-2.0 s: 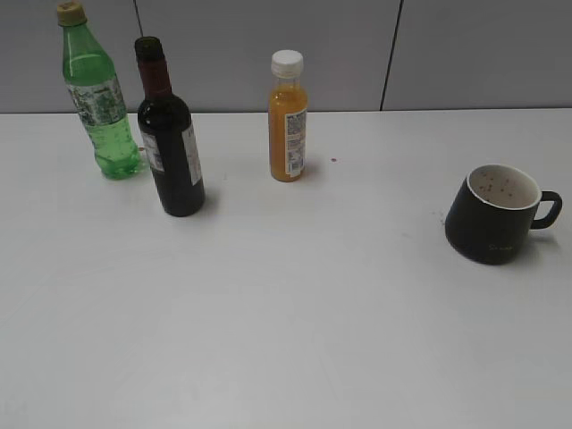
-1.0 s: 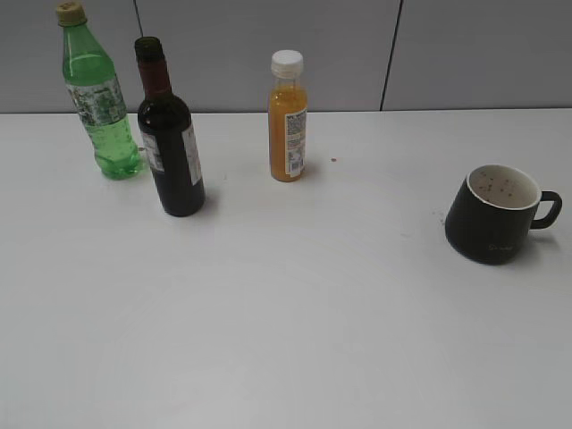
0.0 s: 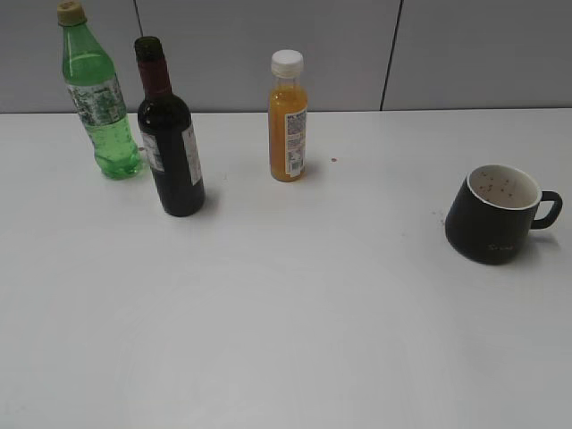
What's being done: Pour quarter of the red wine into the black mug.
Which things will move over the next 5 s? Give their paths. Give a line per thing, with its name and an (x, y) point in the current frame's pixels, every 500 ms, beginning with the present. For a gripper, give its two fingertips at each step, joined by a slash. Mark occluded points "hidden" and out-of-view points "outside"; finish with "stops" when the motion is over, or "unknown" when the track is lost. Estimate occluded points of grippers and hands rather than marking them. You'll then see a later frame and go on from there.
robot's right gripper: outside outside outside (549, 170)/outside (541, 223)/outside (568, 221)/outside (568, 217)/outside (570, 217)/outside (569, 214)/outside (567, 218)/outside (562, 215)/outside

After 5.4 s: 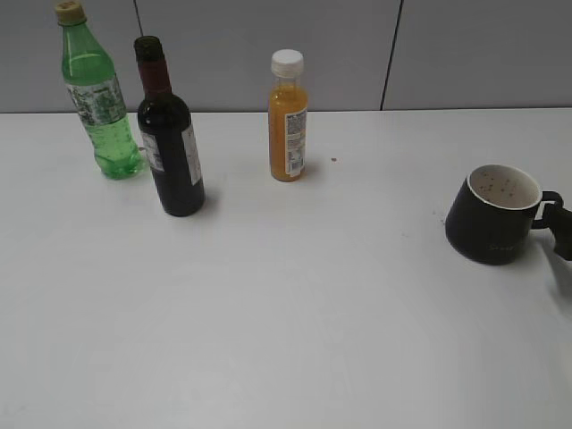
black mug: (497, 214) (497, 214) (497, 214) (497, 214) (497, 214) (503, 220) (488, 214) (387, 204) (300, 229) (270, 252) (268, 258)
robot's right gripper: (556, 211)/outside (549, 207)/outside (541, 208)/outside (537, 204)/outside (538, 202)/outside (545, 201)/(549, 201) (524, 186)/(527, 185) (401, 159)/(403, 157) (297, 178)/(299, 175) (266, 203)/(267, 200) (268, 211)/(269, 208)

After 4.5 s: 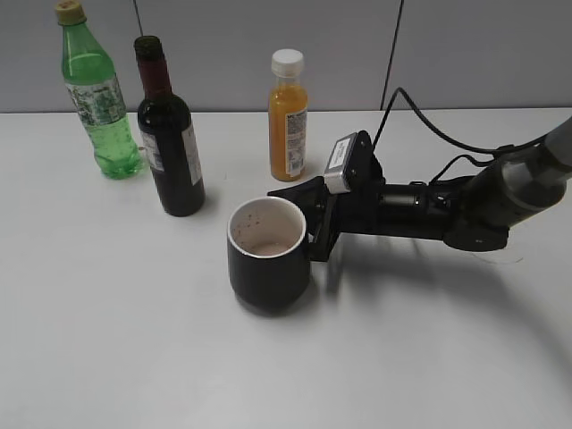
robot's right gripper: (266, 203)/(267, 200) (268, 211)/(269, 208) (281, 218)/(290, 199) (356, 195)/(366, 179) (436, 105)/(473, 96) (508, 74)/(553, 75) (523, 104)/(570, 105) (545, 101)/outside outside outside outside

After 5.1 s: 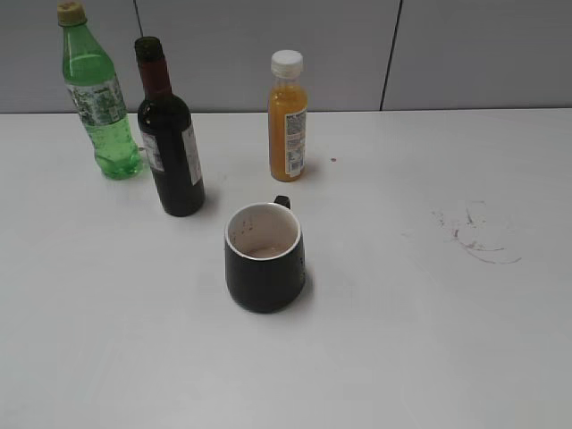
robot's left gripper: outside outside outside outside outside outside outside outside outside/(12, 137) (64, 151)/(122, 166) (111, 152)/(167, 160)

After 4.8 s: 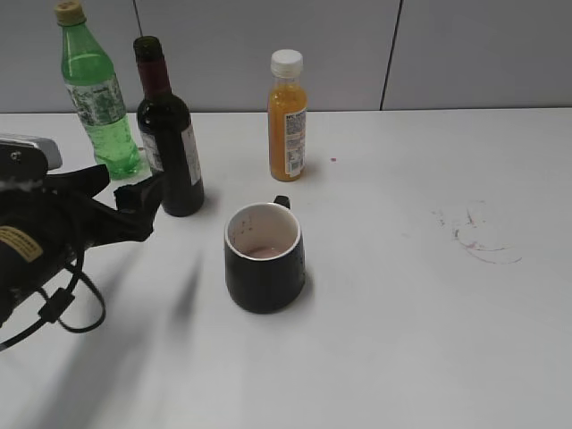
red wine bottle: (169, 134) (169, 134) (170, 133) (171, 131) (161, 134) (139, 141) (116, 149) (115, 164) (115, 178) (118, 189) (121, 193)
robot's left gripper: (102, 168)/(158, 180) (138, 150)/(190, 159) (151, 152)/(200, 162) (162, 135)/(208, 146) (174, 132)/(211, 141) (172, 130)/(210, 140) (115, 152)/(158, 157) (93, 165)/(143, 173) (117, 177)/(166, 194) (98, 176)/(146, 201) (103, 171)/(145, 204)

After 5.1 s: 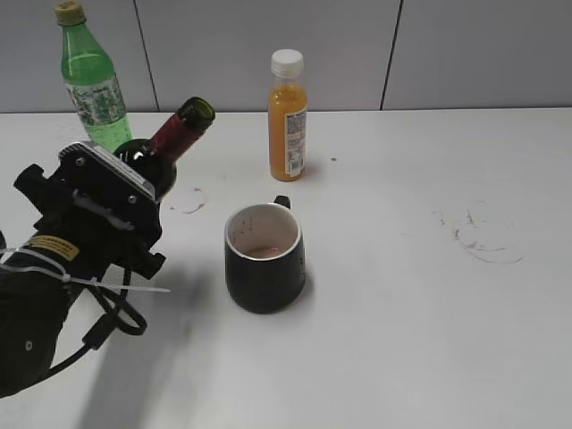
red wine bottle: (122, 193) (124, 189) (121, 195) (117, 190) (120, 183) (123, 181) (134, 176) (137, 170) (124, 147) (114, 107) (154, 96)
robot's left gripper: (104, 167)/(146, 201) (108, 161)/(139, 202) (104, 161)/(127, 205) (106, 151)/(119, 196) (111, 145)/(117, 191) (111, 145)/(118, 190) (111, 144)/(130, 188) (125, 143)/(161, 182) (105, 149)/(156, 164) (102, 105)/(148, 120) (162, 94)/(199, 110)

